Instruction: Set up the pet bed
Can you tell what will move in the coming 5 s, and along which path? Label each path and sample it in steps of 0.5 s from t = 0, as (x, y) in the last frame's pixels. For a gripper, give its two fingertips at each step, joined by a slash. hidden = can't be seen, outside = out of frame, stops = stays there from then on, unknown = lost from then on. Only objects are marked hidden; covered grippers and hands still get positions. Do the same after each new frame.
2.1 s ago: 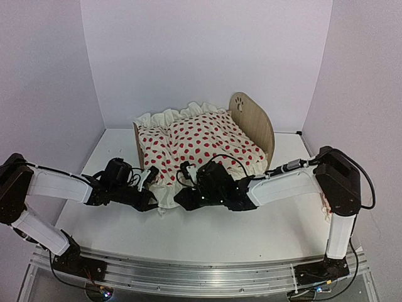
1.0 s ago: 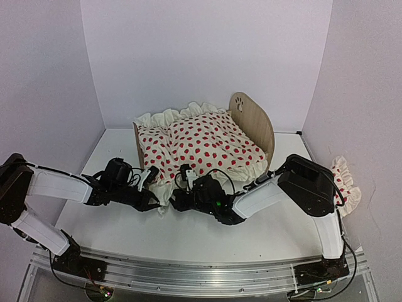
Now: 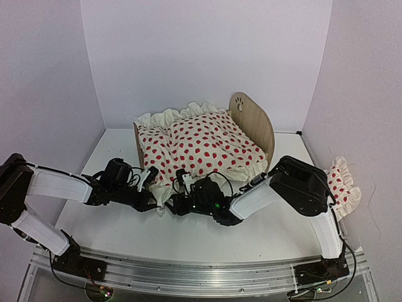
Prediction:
robot's left gripper: (160, 203)/(161, 203) (160, 201)/(160, 201) (162, 201)/(162, 201) (167, 199)/(168, 199) stops
robot's right gripper: (164, 200)/(172, 198) (169, 202)/(170, 202) (163, 203)/(163, 203) (162, 208)/(162, 208) (160, 210)/(166, 208) (174, 209)/(178, 208) (173, 199)/(175, 198) (169, 191)/(170, 191) (164, 183)/(166, 183) (165, 191)/(169, 189) (172, 196)/(176, 195)

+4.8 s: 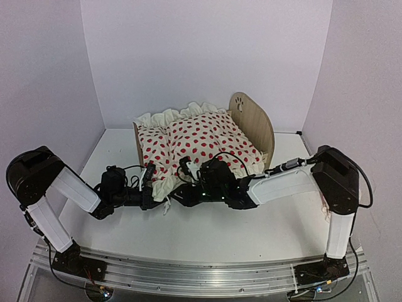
robot's left gripper: (169, 197)/(169, 197) (169, 197)/(169, 197) (169, 195)/(170, 195) (168, 194)/(169, 194) (168, 194)/(169, 194) (168, 194)/(169, 194) (168, 194)/(169, 194) (168, 194)/(169, 194) (166, 196)/(168, 195) (160, 198)/(165, 197) (149, 196)/(156, 195)
robot's right gripper: (171, 195)/(177, 193) (171, 197)/(174, 196) (167, 197)/(172, 196) (167, 196)/(170, 195) (169, 204)/(173, 202) (168, 201)/(172, 200) (164, 200)/(170, 198) (166, 199)/(166, 199) (172, 197)/(172, 197) (172, 196)/(172, 196) (163, 192)/(164, 192)

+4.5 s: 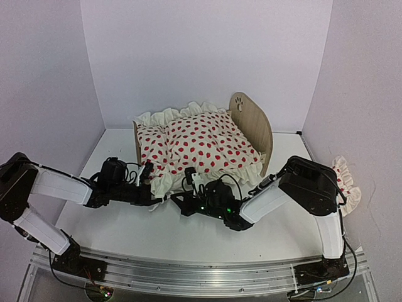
wooden pet bed frame: (205, 148) (205, 148) (205, 148) (205, 148) (205, 148) (205, 148) (205, 148) (204, 148) (202, 147) (199, 146) (196, 145)
large ruffled strawberry-print cushion with ties: (195, 147) (195, 147) (195, 147) (195, 148) (195, 148) (195, 148) (195, 148) (194, 147) (192, 146) (190, 146) (187, 145)
robot's left gripper: (161, 198)/(165, 197) (150, 196)/(157, 195) (146, 201)/(149, 201) (155, 219)/(161, 222) (157, 212)/(165, 217) (153, 207)/(162, 214) (159, 201)/(166, 207) (159, 197)/(164, 202) (162, 199)/(162, 199) (159, 208)/(159, 208) (139, 202)/(139, 202)
robot's right gripper: (172, 196)/(172, 196) (164, 192)/(164, 192) (162, 195)/(163, 195) (162, 195)/(163, 195) (163, 189)/(163, 189) (163, 187)/(163, 187) (163, 186)/(164, 186) (163, 186)/(163, 186) (163, 186)/(163, 186) (163, 172)/(164, 171) (175, 138)/(175, 138)

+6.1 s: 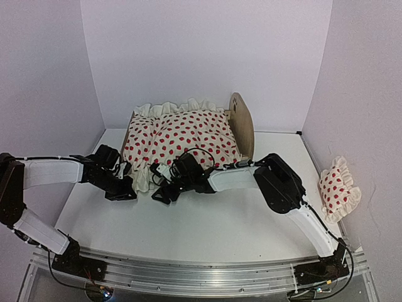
robot's left gripper: (135, 197)/(135, 197) (132, 193)/(132, 193) (113, 173)/(113, 173) (113, 179)/(113, 179) (113, 179)/(113, 179) (112, 180)/(112, 180) (112, 180)/(117, 186) (129, 164)/(133, 183) (135, 161)/(137, 175) (138, 163)/(139, 178) (126, 116)/(126, 134)
robot's right gripper: (154, 197)/(162, 186) (156, 193)/(157, 192) (168, 196)/(169, 196) (180, 194)/(180, 194) (184, 184)/(185, 184) (181, 193)/(183, 192) (194, 180)/(205, 177) (222, 151)/(237, 148) (237, 151)/(238, 151) (243, 147)/(248, 145) (236, 119)/(253, 116)

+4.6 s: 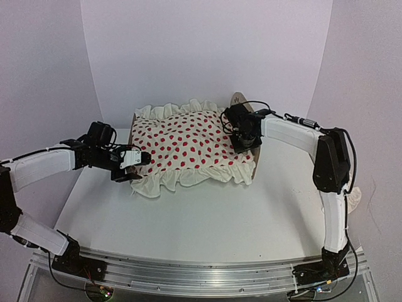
wooden pet bed frame: (195, 145) (195, 145) (195, 145) (193, 154) (192, 163) (190, 172) (190, 173) (191, 174) (194, 168) (196, 163) (197, 160)
large ruffled strawberry-print cushion with ties: (188, 146) (188, 146) (188, 146) (190, 155) (192, 164) (194, 173) (194, 174) (194, 177) (191, 169) (193, 163) (197, 160)
robot's left gripper: (141, 160)/(141, 178) (127, 123)/(125, 141) (130, 137)/(126, 154) (130, 120)/(130, 136) (133, 131)/(139, 140) (125, 146)/(132, 155) (118, 152)/(124, 160) (124, 166)/(128, 176) (133, 186)/(134, 199) (168, 181)/(166, 196) (135, 94)/(146, 109)
robot's right gripper: (241, 148)/(250, 145) (238, 113)/(257, 110) (252, 132)/(262, 130) (266, 138)/(268, 137) (273, 144)/(274, 143) (244, 124)/(254, 118) (269, 116)/(287, 114) (273, 177)/(291, 179) (236, 149)/(252, 153) (235, 134)/(252, 140) (278, 126)/(296, 134)

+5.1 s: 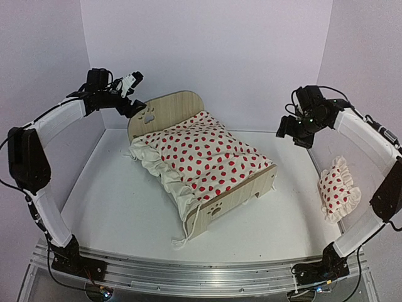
wooden pet bed frame: (197, 160) (197, 160) (194, 155) (197, 155) (198, 157) (194, 162) (172, 167) (171, 159) stops
large ruffled strawberry-print cushion with ties: (197, 160) (197, 160) (195, 152) (201, 152) (204, 155) (202, 160) (183, 165) (182, 156) stops
robot's left gripper: (134, 92)/(146, 106) (135, 109)/(144, 116) (130, 126)/(138, 133) (119, 105)/(132, 114) (137, 115)/(143, 120) (131, 128)/(133, 129) (101, 153)/(104, 153) (102, 151)/(106, 150) (100, 106)/(108, 110) (204, 178)/(206, 195) (218, 172)/(217, 188)
robot's right gripper: (277, 135)/(295, 143) (259, 170)/(272, 177) (254, 159)/(266, 164) (262, 150)/(276, 154) (265, 142)/(280, 147) (261, 150)/(276, 156) (234, 145)/(248, 149) (244, 142)/(260, 146) (254, 179)/(266, 180) (251, 194)/(260, 193) (254, 194)/(262, 193)

